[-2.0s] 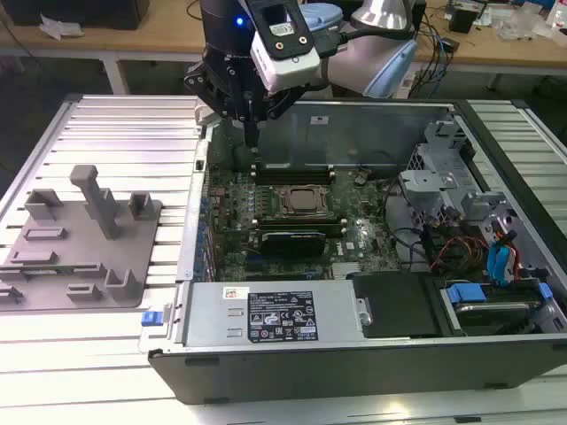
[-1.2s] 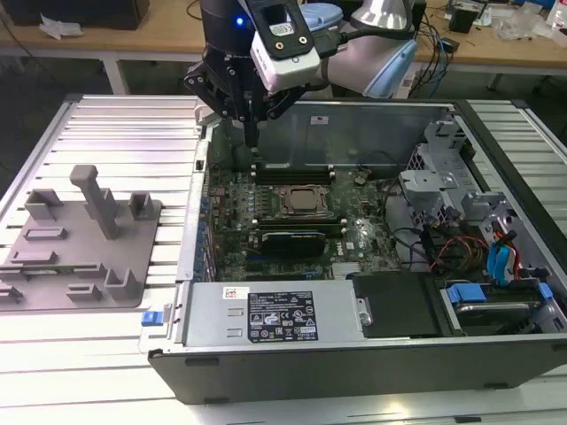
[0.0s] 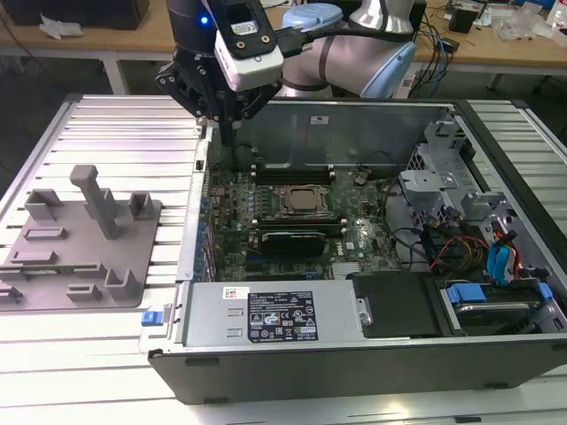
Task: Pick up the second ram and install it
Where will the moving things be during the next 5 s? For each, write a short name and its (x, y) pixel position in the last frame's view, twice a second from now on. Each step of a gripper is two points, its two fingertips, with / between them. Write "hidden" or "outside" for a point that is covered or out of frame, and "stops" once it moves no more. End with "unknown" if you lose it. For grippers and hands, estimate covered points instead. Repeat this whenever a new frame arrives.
gripper: (227, 151)/(227, 151) (210, 151)/(210, 151) (185, 151)/(185, 151) (167, 151)/(167, 151) (147, 152)/(147, 152) (124, 157)/(124, 157) (109, 161)/(109, 161) (86, 168)/(86, 168) (69, 173)/(69, 173) (59, 178)/(59, 178) (53, 184)/(53, 184)

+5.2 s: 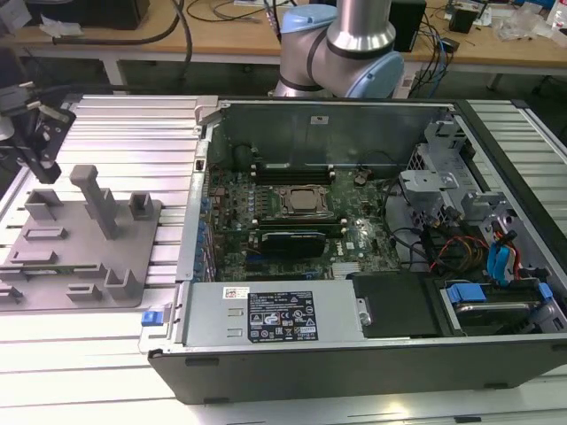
gripper: (49, 188)/(49, 188) (42, 198)/(42, 198) (34, 210)/(34, 210) (27, 225)/(27, 225) (20, 234)/(20, 234) stops

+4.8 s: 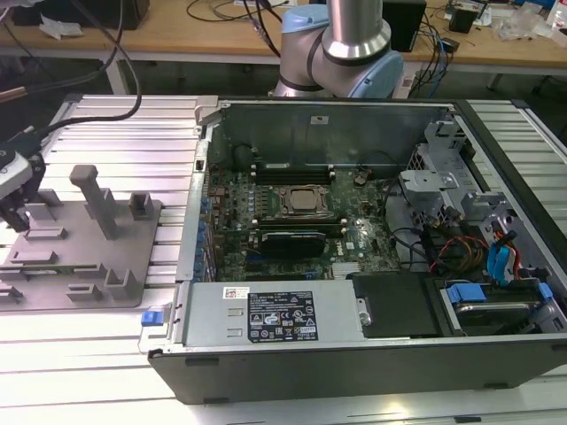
gripper: (19, 237)/(19, 237) (18, 238)/(18, 238) (18, 239)/(18, 239) (17, 241)/(17, 241) (17, 242)/(17, 242) (16, 244)/(16, 244) (16, 247)/(16, 247) (20, 252)/(20, 252) (26, 261)/(26, 261) stops

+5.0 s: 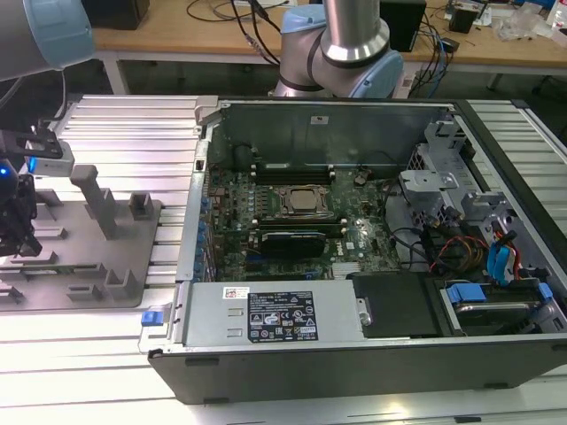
gripper: (28, 263)/(28, 263) (30, 259)/(26, 268) (33, 260)/(27, 275) (37, 266)/(32, 281) (37, 271)/(31, 286) (37, 272)/(32, 287) (37, 271)/(31, 286) (35, 277)/(33, 280) stops

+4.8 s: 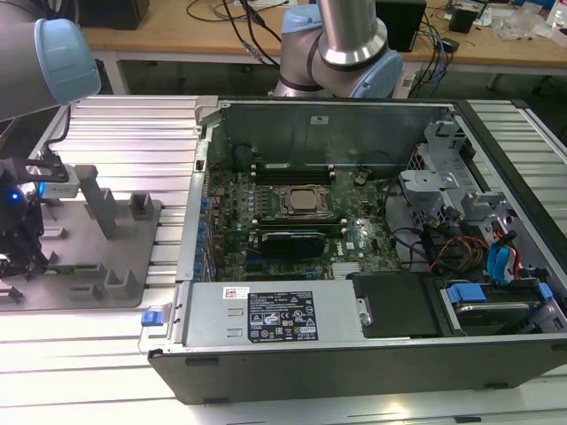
green RAM stick: (48, 270) (48, 270) (48, 270) (48, 269) (47, 268) (43, 261) (36, 250) (28, 236) (19, 220) (15, 206) (11, 194)
gripper: (34, 278)/(33, 282) (34, 278)/(33, 282) (34, 278)/(33, 282) (34, 280)/(34, 280) (34, 280)/(34, 280) (24, 268)/(24, 268) (15, 258)/(15, 258) (4, 244)/(4, 244) outside outside outside

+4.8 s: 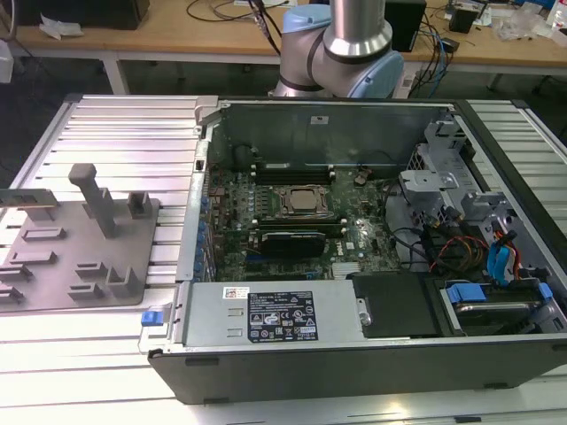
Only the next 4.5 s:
green RAM stick: (12, 198) (9, 187) (7, 173) (4, 155) (3, 143) (2, 134) (3, 130) (5, 129) (10, 129) (16, 129)

